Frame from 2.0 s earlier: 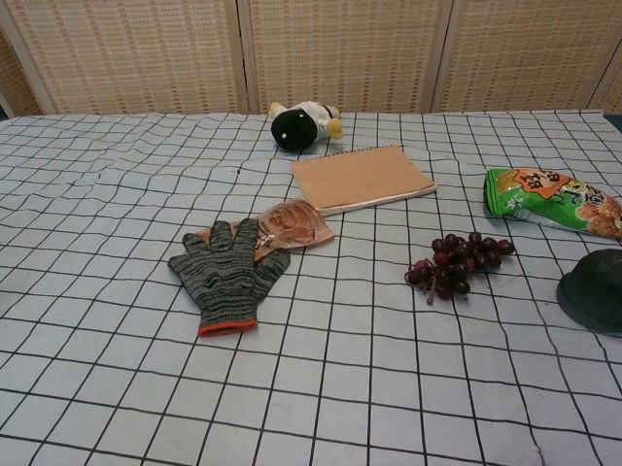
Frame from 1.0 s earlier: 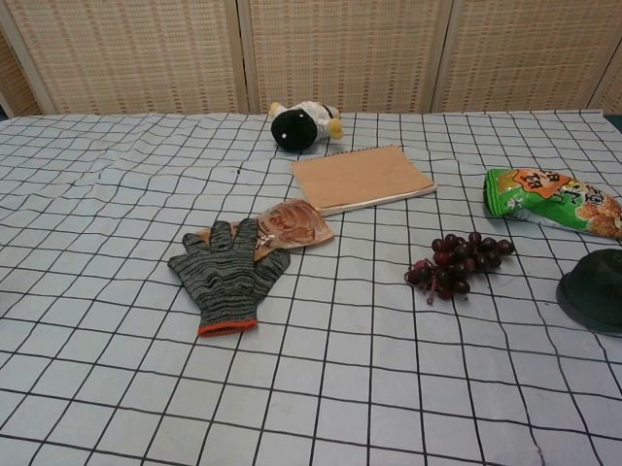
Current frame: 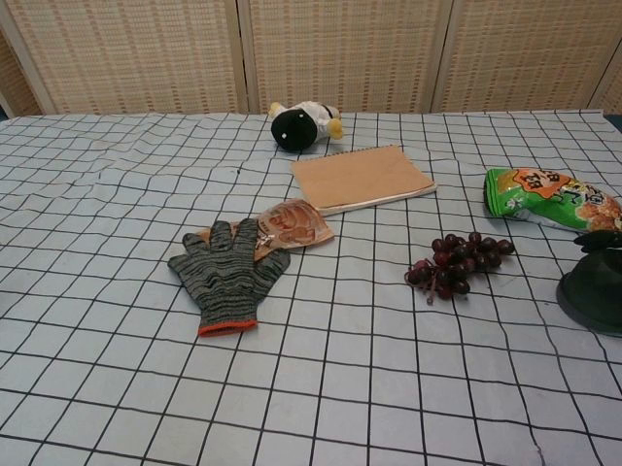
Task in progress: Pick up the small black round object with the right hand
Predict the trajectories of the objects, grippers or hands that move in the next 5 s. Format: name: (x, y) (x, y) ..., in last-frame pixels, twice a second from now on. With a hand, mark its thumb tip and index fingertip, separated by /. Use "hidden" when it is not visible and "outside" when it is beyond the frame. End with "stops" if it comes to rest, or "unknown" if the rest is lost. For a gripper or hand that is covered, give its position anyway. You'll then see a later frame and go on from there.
black dice cup cover: (605, 286) (605, 286) (605, 287) (607, 289) (599, 275) (605, 180) hidden (613, 146) (615, 165) (619, 210) (556, 205)
black round dice tray: (602, 302) (602, 302) (601, 303) (604, 305) (593, 286) (590, 192) (612, 205) (606, 177) (600, 173) (614, 220) (539, 222)
right robot hand: (620, 283)/(573, 241) (620, 295)/(571, 250) (620, 301)/(573, 257) (620, 307)/(580, 264) (620, 299)/(573, 249) (620, 217)/(584, 139) outside (620, 189)/(600, 95) (620, 205)/(600, 117) (620, 245)/(608, 176) (564, 252)/(521, 178)

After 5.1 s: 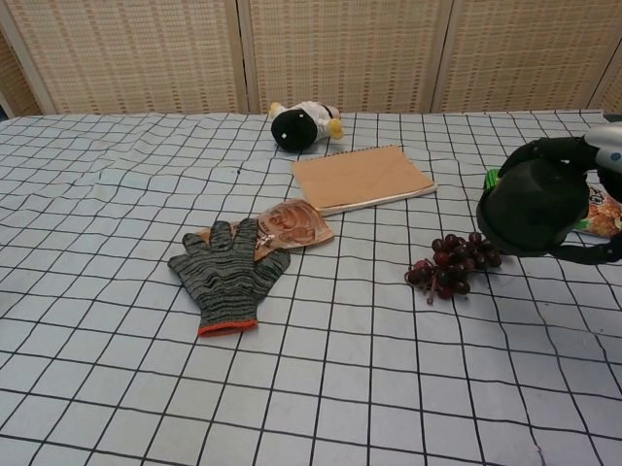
black dice cup cover: (539, 202) (559, 223) (544, 230) (590, 272) (588, 287) (588, 290) (585, 283) (596, 272) (617, 275) (619, 290) (619, 290)
black round dice tray: (520, 219) (548, 238) (530, 245) (584, 285) (582, 302) (582, 305) (579, 304) (576, 303) (574, 306) (569, 314) (569, 314)
white dice: hidden hidden hidden hidden hidden hidden hidden (587, 317) (583, 312) (577, 303) (577, 303)
right robot hand: (550, 251)/(499, 175) (579, 265)/(526, 194) (563, 273)/(507, 202) (619, 305)/(558, 241) (620, 313)/(549, 240) (620, 311)/(548, 230) (614, 293)/(556, 233) (611, 286)/(588, 235) (620, 283)/(619, 233) outside outside

